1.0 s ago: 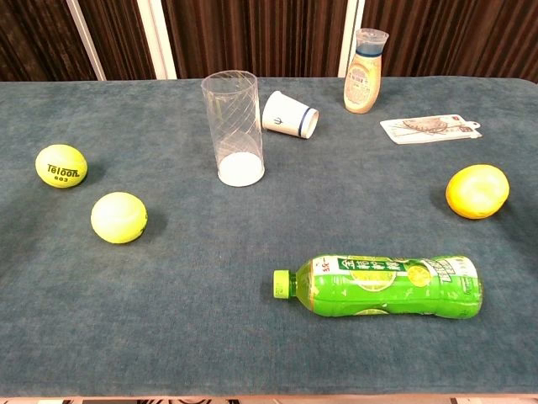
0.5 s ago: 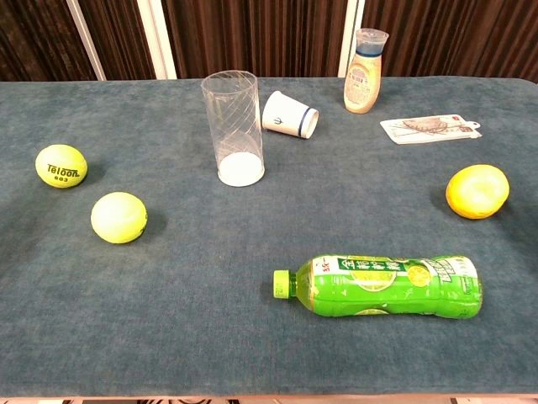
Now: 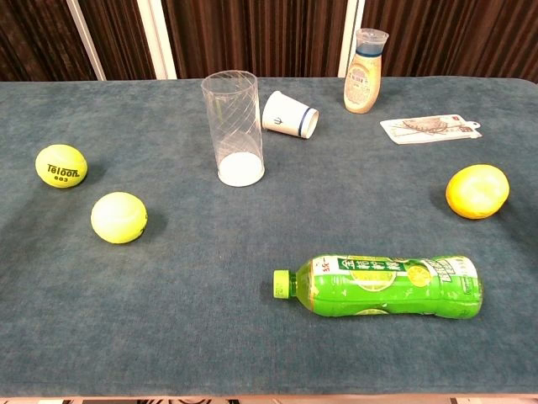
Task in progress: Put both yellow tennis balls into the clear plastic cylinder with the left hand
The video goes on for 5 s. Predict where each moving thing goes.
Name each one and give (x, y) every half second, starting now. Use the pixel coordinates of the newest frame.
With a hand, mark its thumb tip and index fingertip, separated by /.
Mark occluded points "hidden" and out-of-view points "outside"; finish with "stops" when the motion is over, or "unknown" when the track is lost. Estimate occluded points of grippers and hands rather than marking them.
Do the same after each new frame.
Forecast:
yellow tennis ball: (119, 217) (119, 217) (119, 217) (117, 218) (111, 214) (119, 151) (163, 68) (213, 56) (232, 69) (240, 158) (240, 157)
five-fingered robot hand: outside outside (62, 234)/(130, 152) (98, 252)/(160, 189) (99, 250)/(143, 208) (120, 185)/(151, 147) (167, 104)/(193, 65) (217, 90)/(240, 53) (232, 82)/(255, 39) (202, 84)/(233, 26) (114, 100)/(150, 42)

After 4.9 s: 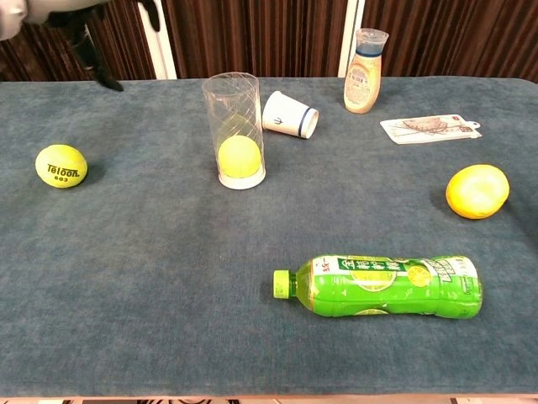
yellow tennis ball with black lettering: (61, 166) (61, 166) (61, 166) (61, 166) (55, 167) (77, 118) (168, 48) (216, 48) (239, 105) (233, 119) (233, 120)
five-fingered robot hand: (121, 89)/(157, 29) (86, 145)/(119, 92) (64, 184)/(95, 134) (59, 198)/(92, 151) (58, 189)/(79, 159) (83, 141)/(102, 107) (173, 78)/(194, 40) (221, 78)/(240, 40) (213, 80)/(240, 27) (157, 58)/(178, 5) (17, 106)/(17, 25)

